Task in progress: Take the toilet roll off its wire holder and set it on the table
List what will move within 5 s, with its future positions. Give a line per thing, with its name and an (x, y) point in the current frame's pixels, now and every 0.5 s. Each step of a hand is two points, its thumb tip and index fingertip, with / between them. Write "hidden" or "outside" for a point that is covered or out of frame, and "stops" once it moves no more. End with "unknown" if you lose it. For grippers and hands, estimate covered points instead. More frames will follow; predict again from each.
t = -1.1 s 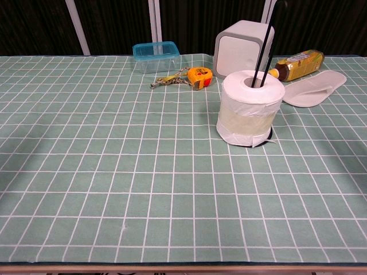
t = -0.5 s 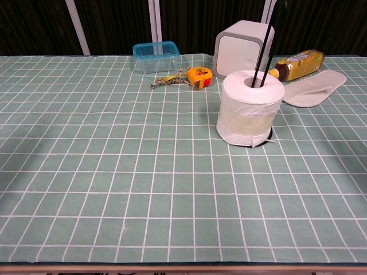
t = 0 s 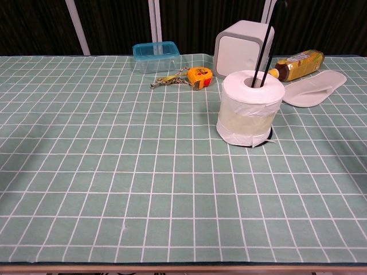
white toilet roll: (249, 108) (249, 108) (249, 108) (249, 108) (249, 108) (249, 108) (246, 106) (245, 101) (253, 69) (263, 37) hidden
black wire holder: (255, 92) (255, 92) (255, 92) (255, 92) (255, 92) (254, 91) (251, 90) (248, 87) (245, 85) (249, 83) (255, 82)
black robot hand: outside outside (319, 136)/(328, 91) (285, 129)/(300, 87) (265, 124)/(282, 86) (250, 120)/(269, 86) (240, 116)/(261, 86) (238, 106)/(260, 84) (246, 73)/(269, 51) (259, 40)/(281, 17) outside

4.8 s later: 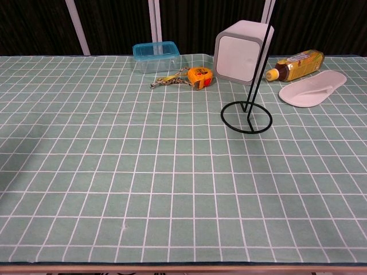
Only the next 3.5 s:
white toilet roll: hidden hidden (360, 49) (327, 123) (282, 136) (261, 158) (270, 158) (270, 161)
black robot hand: outside outside outside (336, 135)/(345, 100) (284, 151)/(301, 110) (264, 175)/(278, 128) (306, 135)/(303, 77) outside

